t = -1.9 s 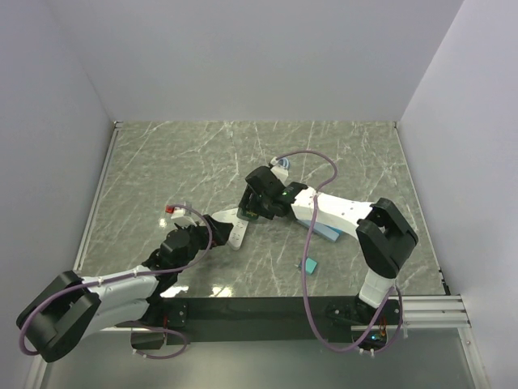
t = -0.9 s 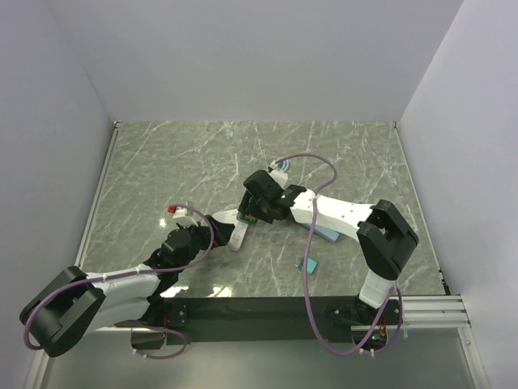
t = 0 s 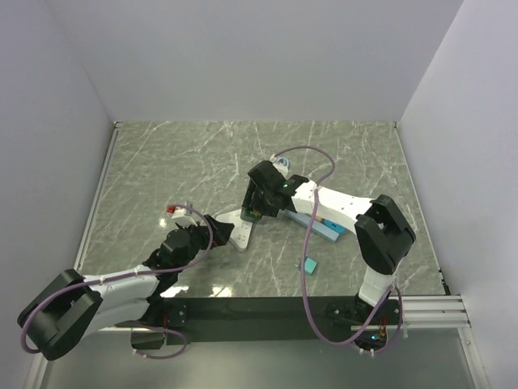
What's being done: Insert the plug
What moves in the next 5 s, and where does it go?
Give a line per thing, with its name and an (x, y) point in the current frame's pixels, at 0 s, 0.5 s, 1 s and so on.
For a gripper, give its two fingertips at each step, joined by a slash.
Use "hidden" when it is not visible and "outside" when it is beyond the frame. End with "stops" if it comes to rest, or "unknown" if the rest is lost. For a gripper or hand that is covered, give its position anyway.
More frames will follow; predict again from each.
robot's left gripper: (213, 226)/(232, 224) (212, 230)/(233, 228) (207, 220)/(226, 216) (218, 222)/(231, 219) (220, 219)/(229, 217) (220, 219)/(229, 217) (220, 219)/(229, 217) (220, 220)/(229, 217) (220, 219)/(228, 216) (220, 218)/(228, 216) (223, 216)/(231, 213)

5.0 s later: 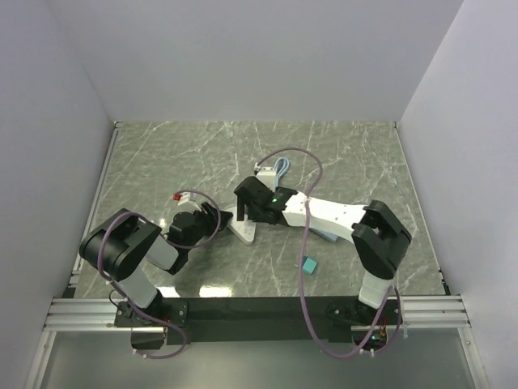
robot's left gripper: (223, 216)/(231, 213) (215, 216)/(233, 212) (205, 216)/(225, 212) (201, 216)/(220, 213) (200, 217)/(220, 215) (201, 219)/(221, 216) (220, 222)/(236, 226) (248, 242)/(257, 249) (263, 247)/(270, 251) (271, 252)/(275, 254) (269, 257)/(271, 257)
robot's right gripper: (244, 213)/(270, 213) (273, 227)/(301, 226) (292, 255)/(319, 251) (293, 264)/(320, 259) (293, 269)/(317, 266) (288, 268)/(305, 265) (283, 271)/(298, 266) (273, 266)/(287, 259) (269, 268)/(282, 260) (270, 264)/(282, 257) (268, 262)/(287, 251)

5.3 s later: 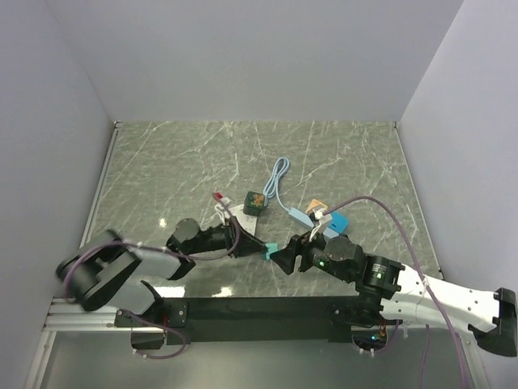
small teal plug: (270, 251) (262, 245) (261, 249) (270, 238) (275, 225) (259, 222) (252, 225) (251, 226) (250, 226) (256, 226) (266, 227)
robot's left gripper: (266, 247)/(267, 248) (255, 239)/(256, 243) (258, 243)/(258, 247) (259, 238)/(260, 249) (226, 216)/(241, 217) (209, 220)/(226, 215) (213, 219)/(229, 215) (218, 218)/(230, 215) (222, 219)/(230, 217) (229, 216)/(231, 216) (221, 213)/(235, 211)
robot's right gripper: (270, 254)/(287, 245) (263, 251)/(269, 242) (261, 254)/(264, 247) (263, 254)/(265, 249) (275, 221)/(280, 218) (256, 221)/(263, 221) (249, 224)/(256, 225) (248, 225)/(255, 226) (247, 224)/(255, 226) (247, 224)/(255, 226) (261, 229)/(269, 231)

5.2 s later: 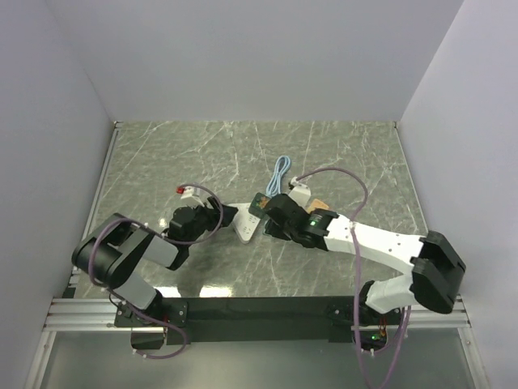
white triangular power strip: (247, 219) (247, 219) (248, 218) (248, 226) (248, 227) (248, 228) stops
small teal plug: (271, 227) (273, 226) (270, 229) (270, 230) (259, 235) (254, 238) (254, 237) (254, 237) hidden hidden hidden
robot's left gripper: (223, 211)/(237, 208) (228, 211)/(240, 208) (233, 205)/(239, 203) (229, 218)/(235, 215) (230, 218)/(237, 216) (230, 219)/(237, 216) (229, 219)/(236, 217) (229, 220)/(236, 217) (227, 221)/(234, 218) stops
robot's right gripper: (267, 226)/(275, 228) (271, 225)/(279, 227) (268, 228)/(275, 230) (266, 229)/(274, 230) (256, 234)/(264, 235) (251, 236)/(259, 238) (252, 234)/(260, 237) (252, 235)/(260, 237) (249, 235)/(257, 237) stops

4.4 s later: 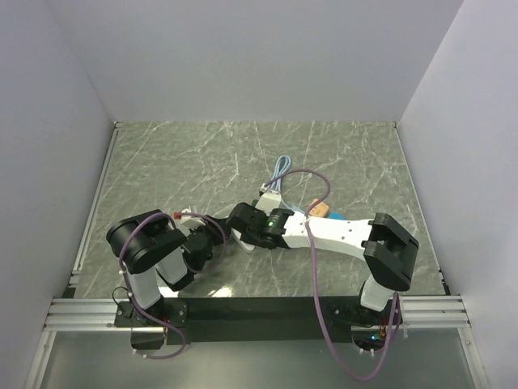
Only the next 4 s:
robot's left gripper: (226, 221)/(232, 218) (225, 221)/(232, 218) (224, 220)/(231, 218) (222, 220)/(229, 217) (221, 219)/(228, 216) (220, 223)/(237, 218) (218, 219)/(238, 215) (205, 207)/(227, 201) (192, 197)/(218, 190)
robot's right gripper: (247, 234)/(255, 236) (246, 234)/(254, 235) (244, 235)/(252, 237) (242, 236)/(250, 237) (240, 234)/(248, 236) (240, 236)/(254, 238) (255, 234)/(277, 236) (301, 205)/(325, 211) (353, 183)/(377, 195)

